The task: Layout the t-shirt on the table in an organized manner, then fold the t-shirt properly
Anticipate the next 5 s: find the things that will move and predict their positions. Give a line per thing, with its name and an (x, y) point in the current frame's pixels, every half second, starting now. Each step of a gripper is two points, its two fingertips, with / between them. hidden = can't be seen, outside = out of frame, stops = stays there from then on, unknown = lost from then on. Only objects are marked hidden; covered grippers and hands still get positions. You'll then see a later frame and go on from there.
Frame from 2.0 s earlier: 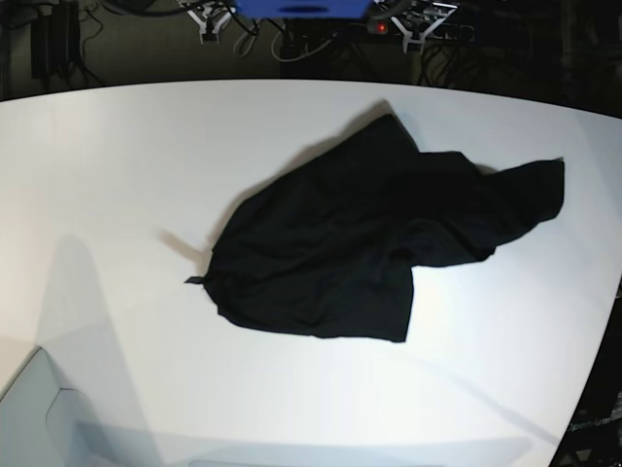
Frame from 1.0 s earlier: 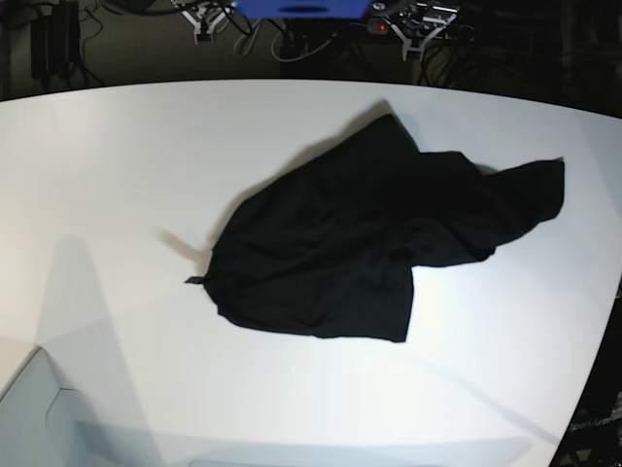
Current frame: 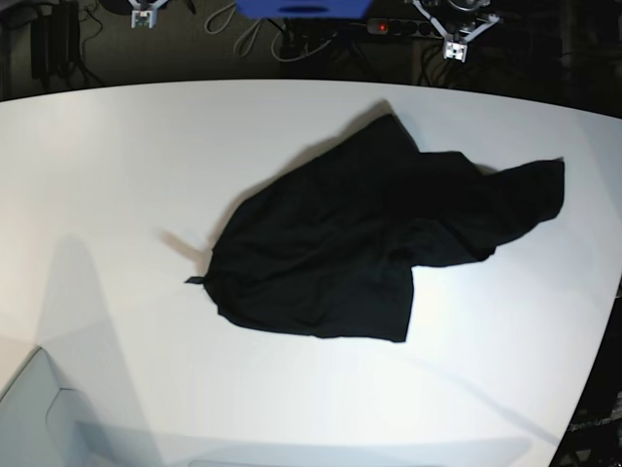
robot's left gripper: (442, 31)/(442, 31) (476, 61)/(476, 61) (512, 102)/(511, 102) (557, 129)/(548, 130) (613, 160)/(596, 168) (607, 149)/(592, 157) (606, 150)/(591, 159) (593, 165)/(579, 175) (558, 178)/(543, 186) (566, 182)/(550, 189) (567, 174)/(552, 181)
robot's right gripper: (167, 5)/(166, 5) (99, 52)/(98, 52) (90, 135)/(89, 135) (236, 148)/(228, 150) (359, 137)/(338, 147) (389, 132)/(362, 145) (398, 134)/(372, 147) (385, 138)/(372, 144) (389, 134)/(369, 144) stops

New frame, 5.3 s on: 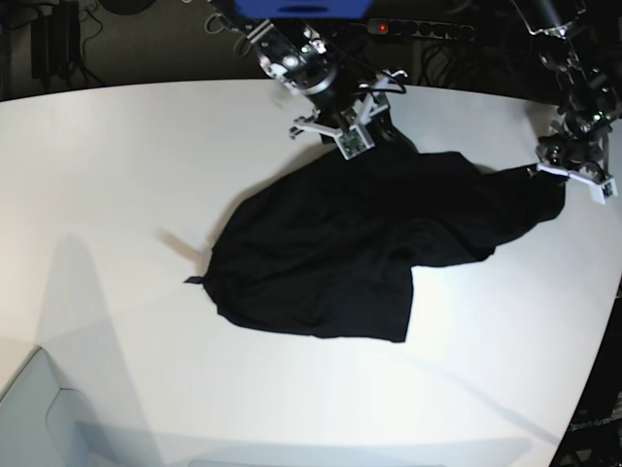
black t-shirt: (365, 232) (363, 231) (361, 229) (360, 226) (358, 223) (357, 221) (356, 221) (355, 221) (354, 222) (333, 257) (300, 231)
robot's left gripper: (565, 178)/(550, 186) (561, 184)/(560, 184) (561, 183)/(560, 184) (584, 199)/(583, 199) (567, 184)/(565, 184) (567, 183)/(566, 184) (566, 174)/(564, 174) (556, 170)/(555, 170) (555, 170)/(554, 170) (555, 173)/(554, 173) (542, 170)/(541, 170)
robot's right gripper: (385, 135)/(365, 145) (337, 145)/(334, 147) (281, 173)/(277, 173) (199, 198)/(197, 198) (177, 171)/(175, 171) (253, 217)/(251, 218) (292, 217)/(267, 231) (291, 229)/(262, 247) (309, 209)/(282, 229) (174, 263)/(171, 264) (127, 191)/(125, 190)

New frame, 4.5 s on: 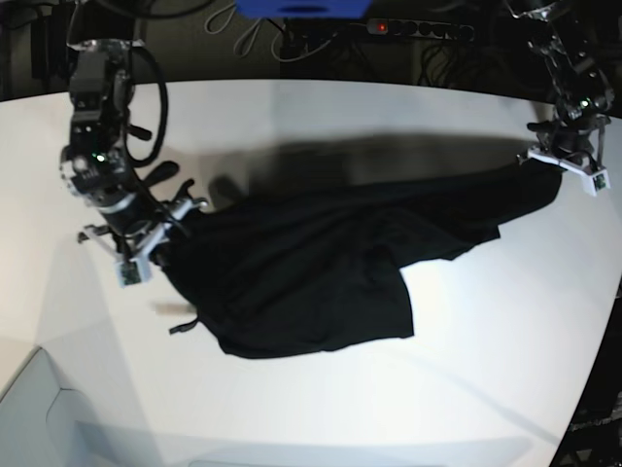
black t-shirt: (333, 257) (300, 231) (300, 226) (299, 223) (299, 223) (299, 223) (299, 223) (299, 223) (304, 239) (307, 277) (309, 279)
robot's left gripper: (555, 173)/(554, 173) (542, 170)/(541, 170) (537, 165)/(536, 165) (575, 201)/(541, 214) (475, 337)/(438, 345) (377, 324)/(342, 328) (403, 321)/(368, 329) (381, 314)/(353, 317) (373, 358)/(372, 358) outside outside
robot's right gripper: (174, 263)/(171, 264) (127, 191)/(125, 190) (123, 183)/(114, 182) (124, 197)/(100, 193) (167, 188)/(142, 188) (169, 181)/(145, 181) (170, 178)/(145, 178) (170, 178)/(146, 178) (170, 177)/(146, 177) (170, 171)/(146, 171) (171, 156)/(147, 157)

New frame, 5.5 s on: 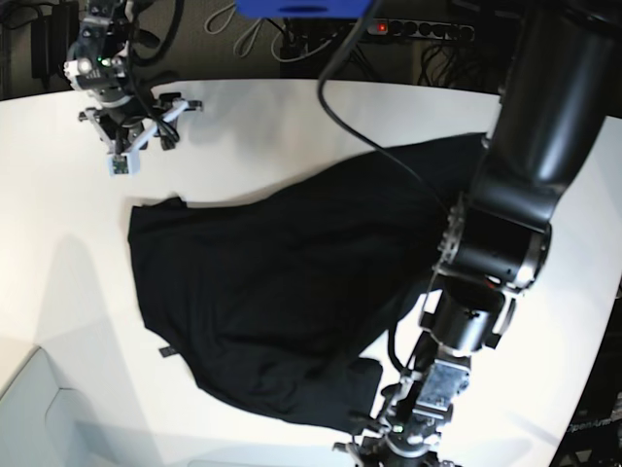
black t-shirt: (311, 273) (311, 273) (311, 273) (311, 273) (311, 273) (312, 273) (317, 273) (330, 271) (347, 261) (343, 253) (340, 250)
robot's left gripper: outside (463, 428)/(438, 429) (533, 275)/(503, 281) (526, 249)/(494, 246) (507, 249)/(466, 231) (500, 252)/(461, 233) (484, 277)/(484, 277) (505, 323)/(505, 323) (530, 364)/(529, 364) (533, 348)/(533, 348) (541, 344)/(508, 338)
robot's right gripper: (172, 148)/(148, 149) (167, 177)/(139, 177) (166, 189)/(138, 190) (167, 195)/(139, 195) (170, 194)/(141, 195) (170, 198)/(141, 199) (182, 200)/(153, 201) (240, 239)/(214, 243) (211, 214)/(186, 219) (212, 204)/(187, 208) (213, 198)/(187, 203)

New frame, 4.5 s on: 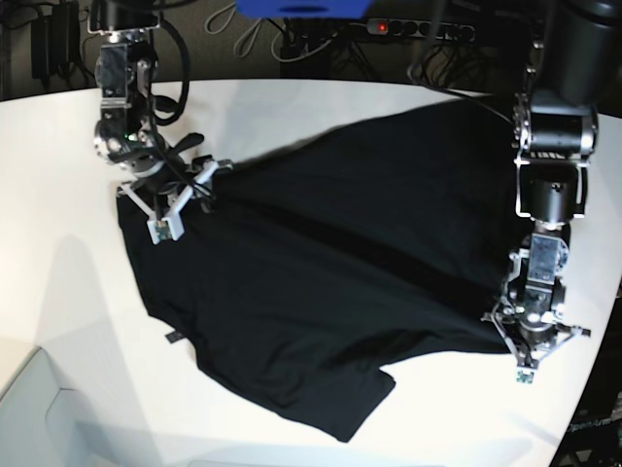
black t-shirt: (343, 253) (340, 250) (339, 249) (338, 249) (338, 249) (337, 251) (335, 254) (333, 255) (332, 257) (329, 262) (322, 271)
robot's left gripper: (533, 348)/(533, 348) (541, 344)/(508, 338) (586, 298)/(557, 318) (559, 140)/(541, 165) (530, 132)/(511, 156) (519, 130)/(518, 131) (534, 180)/(533, 181) (532, 186)/(531, 187) (533, 187)/(532, 188) (544, 213)/(543, 213) (553, 217)/(552, 218)
robot's right gripper: (212, 204)/(187, 208) (213, 198)/(187, 203) (192, 207)/(164, 213) (140, 176)/(112, 178) (147, 161)/(119, 163) (149, 154)/(122, 156) (156, 158)/(127, 160) (191, 162)/(162, 164) (166, 165)/(163, 165) (127, 169)/(126, 169) (89, 193)/(87, 193)

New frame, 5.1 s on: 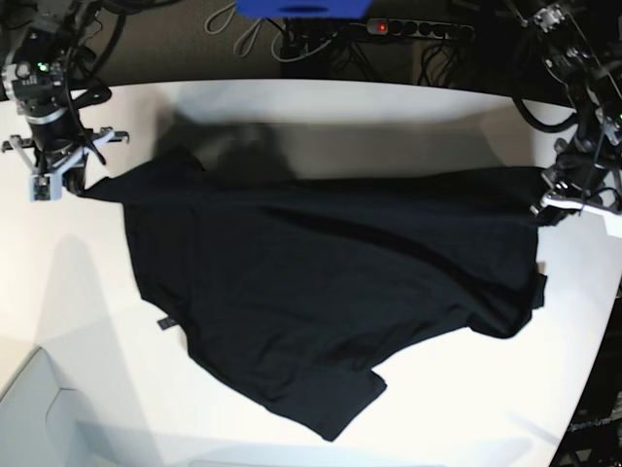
black t-shirt: (319, 274) (322, 264) (324, 254) (327, 246) (328, 242) (328, 236) (328, 236) (326, 246) (323, 258) (320, 276) (317, 301)
robot's left gripper: (552, 218)/(551, 219) (550, 216)/(549, 217) (546, 184)/(545, 185) (544, 172)/(543, 173) (543, 162)/(541, 163) (534, 137)/(533, 138) (534, 137)/(533, 138) (536, 139)/(535, 140) (570, 156)/(569, 157) (582, 206)/(581, 207) (571, 350)/(570, 350)
robot's right gripper: (80, 193)/(79, 193) (113, 149)/(112, 149) (119, 128)/(117, 128) (116, 131)/(91, 130) (130, 166)/(98, 166) (129, 193)/(97, 194) (140, 210)/(107, 214) (145, 202)/(120, 203) (132, 169)/(130, 169) (86, 214)/(84, 214) (89, 284)/(86, 285)

